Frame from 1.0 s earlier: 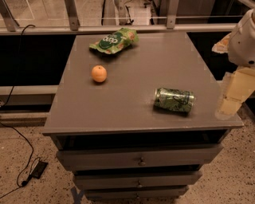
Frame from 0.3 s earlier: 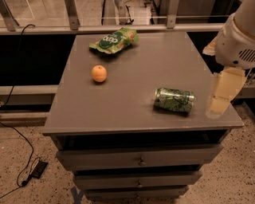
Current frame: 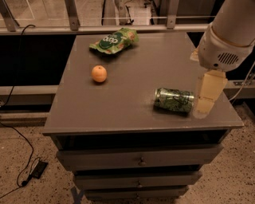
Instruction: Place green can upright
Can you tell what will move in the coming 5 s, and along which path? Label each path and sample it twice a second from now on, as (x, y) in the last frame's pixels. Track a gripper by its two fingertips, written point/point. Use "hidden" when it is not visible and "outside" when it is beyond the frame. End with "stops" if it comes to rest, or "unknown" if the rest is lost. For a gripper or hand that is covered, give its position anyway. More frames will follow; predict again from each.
green can: (175, 100) (175, 100) (175, 100) (175, 100) (175, 100) (175, 100) (175, 100) (175, 103) (175, 104) (180, 100) (190, 91)
robot gripper: (200, 115)/(192, 57) (184, 117)/(181, 65) (172, 118)/(173, 72) (164, 125)/(167, 81) (162, 127)/(166, 83) (164, 125)/(168, 83) (163, 123)/(168, 86) (164, 118)/(167, 94) (164, 116)/(167, 96) (169, 111)/(172, 91) (180, 100)/(182, 80)

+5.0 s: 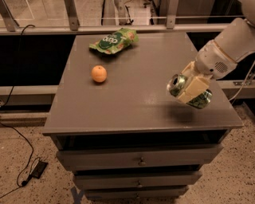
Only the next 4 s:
green can: (190, 91) (190, 89) (188, 86) (187, 83) (184, 87) (183, 86) (181, 85) (181, 89) (181, 89)
robot gripper: (180, 100)/(182, 80) (182, 96)/(184, 76) (182, 91)/(184, 71) (181, 87)/(184, 67) (178, 92)/(182, 72) (177, 91)/(180, 70) (175, 90)/(178, 69) (184, 101)/(176, 63) (192, 104)/(179, 60)

